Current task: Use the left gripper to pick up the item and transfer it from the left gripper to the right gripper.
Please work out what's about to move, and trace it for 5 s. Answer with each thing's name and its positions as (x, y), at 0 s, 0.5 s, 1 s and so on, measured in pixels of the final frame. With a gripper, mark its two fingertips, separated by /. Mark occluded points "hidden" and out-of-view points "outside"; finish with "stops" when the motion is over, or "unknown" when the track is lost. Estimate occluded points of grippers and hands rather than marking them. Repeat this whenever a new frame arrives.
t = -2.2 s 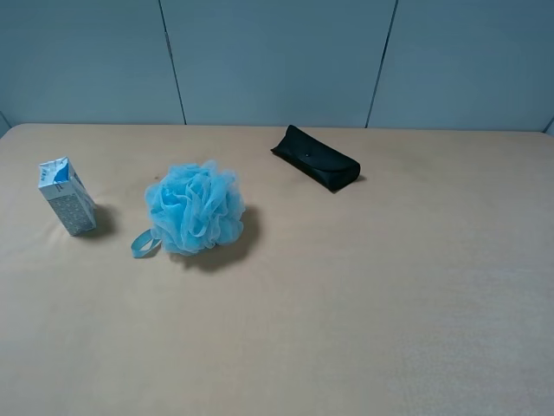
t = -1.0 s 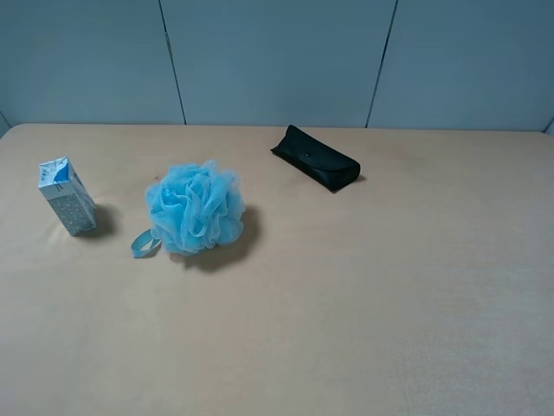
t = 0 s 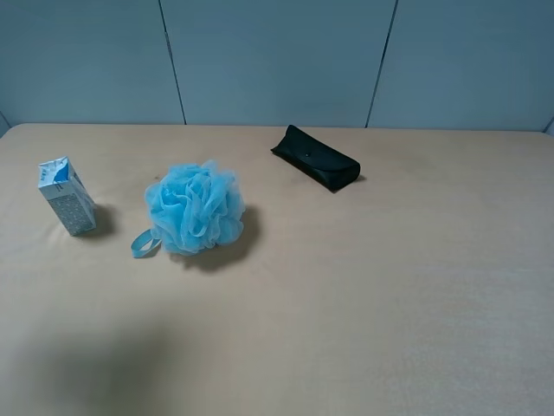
blue and white milk carton: (68, 197) (68, 197) (68, 197) (68, 197) (67, 197) (61, 173) (52, 127) (64, 118) (137, 122) (206, 129) (249, 123)
left gripper: outside outside (80, 169)/(0, 188) (94, 180)/(20, 201) (90, 185)/(35, 201) (75, 164)/(38, 170) (68, 118)/(26, 122) (78, 105)/(36, 104) (147, 112)/(117, 103) (212, 128)/(198, 109) (249, 130)/(245, 106)

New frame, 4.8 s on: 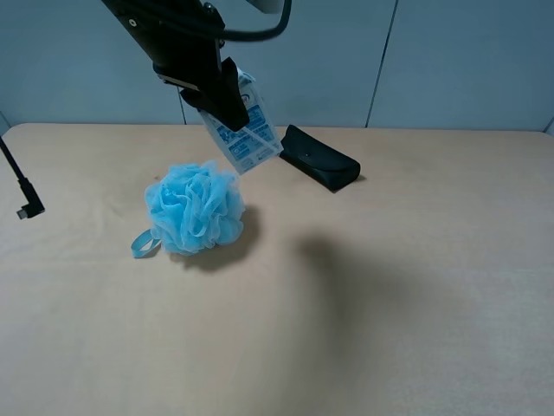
blue and white milk carton: (239, 122) (271, 124) (291, 132) (309, 143) (313, 144) (315, 143) (316, 142) (317, 140) (316, 139) stops
left gripper: (240, 128)/(235, 106) (269, 133)/(266, 106) (283, 143)/(283, 109) (293, 155)/(296, 113) (297, 157)/(300, 113) (299, 157)/(302, 112) (301, 155)/(305, 110) (304, 151)/(309, 106) (282, 142)/(294, 83) (260, 134)/(279, 60) (217, 126)/(242, 39)
right gripper: outside outside outside (459, 206)/(516, 138) (394, 203)/(455, 135) (314, 198)/(378, 132) (282, 193)/(337, 135) (288, 187)/(324, 145) (289, 184)/(324, 143) (289, 181)/(324, 141) (290, 179)/(325, 139)

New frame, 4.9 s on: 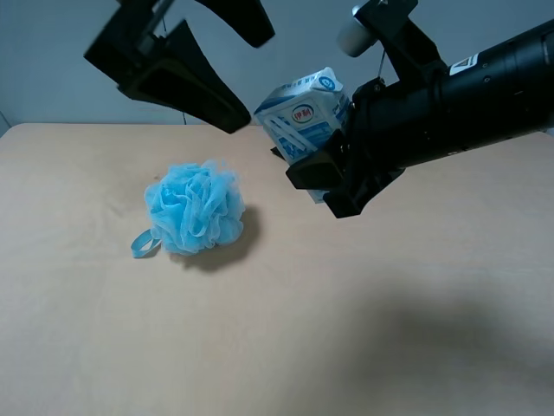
blue and white milk carton: (314, 135) (315, 138) (315, 141) (315, 144) (316, 143) (316, 142) (316, 141) (327, 141) (384, 155) (421, 185) (424, 209)
left gripper: (241, 127)/(266, 40) (90, 121)/(119, 32) (0, 117)/(31, 28) outside outside outside outside outside outside outside outside
right gripper: (290, 179)/(325, 139) (292, 183)/(326, 142) (292, 186)/(326, 145) (292, 189)/(326, 147) (292, 188)/(326, 147) (291, 187)/(326, 146) (291, 186)/(326, 146) (297, 180)/(332, 145) (351, 183)/(383, 159) (395, 210)/(430, 189) (404, 233)/(439, 214)

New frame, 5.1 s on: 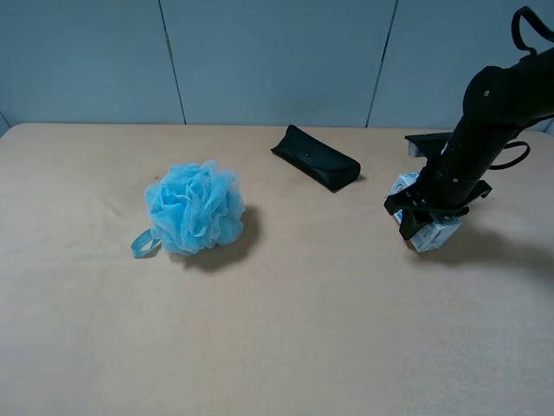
right gripper: (404, 237)/(440, 218) (403, 240)/(443, 223) (403, 212)/(454, 198) (428, 176)/(493, 166) (477, 168)/(552, 157) (521, 244)/(552, 225) outside outside outside outside outside

